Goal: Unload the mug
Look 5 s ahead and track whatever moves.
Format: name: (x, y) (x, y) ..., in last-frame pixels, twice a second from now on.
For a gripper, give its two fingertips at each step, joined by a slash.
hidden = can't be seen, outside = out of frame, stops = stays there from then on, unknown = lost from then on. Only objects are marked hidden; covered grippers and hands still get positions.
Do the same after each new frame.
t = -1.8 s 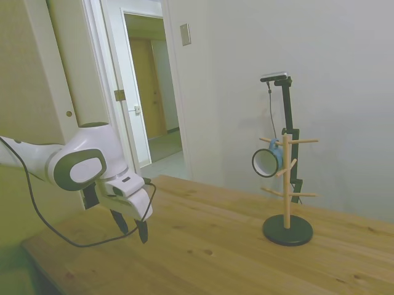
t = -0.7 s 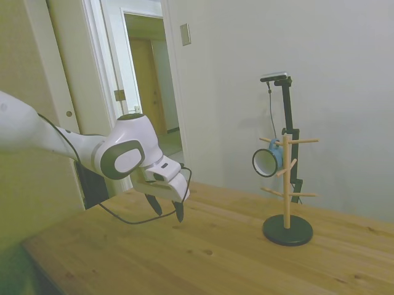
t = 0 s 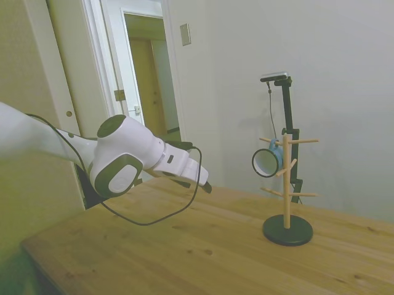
blue mug: (268, 160) (268, 160) (268, 160) (269, 160) (269, 160) (270, 159) (272, 158) (270, 157) (268, 155) (265, 155) (261, 152)
gripper: (209, 192)/(190, 187) (224, 166)/(204, 162) (245, 157)/(225, 153) (266, 161)/(245, 154) (277, 163)/(256, 155) (281, 162)/(261, 156) (283, 162)/(264, 157) (277, 161)/(265, 158) (268, 160)/(265, 159) (264, 159)/(264, 159) (254, 152)/(254, 152)

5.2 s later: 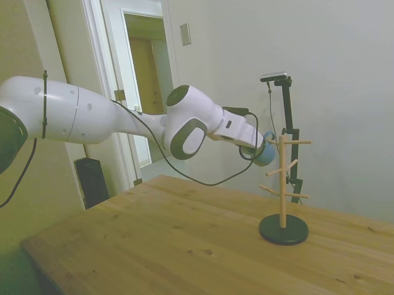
blue mug: (259, 150) (247, 147) (217, 154) (192, 187) (167, 220) (180, 230) (194, 234) (200, 235) (203, 235) stops
gripper: (253, 151)/(253, 151) (243, 150)/(243, 150) (214, 158)/(214, 158) (175, 194)/(175, 194) (161, 222)/(161, 222) (172, 234)/(172, 234) (187, 237)/(187, 237) (193, 238)/(193, 238) (195, 239)/(195, 239) (196, 239)/(196, 239) (198, 235)/(191, 234)

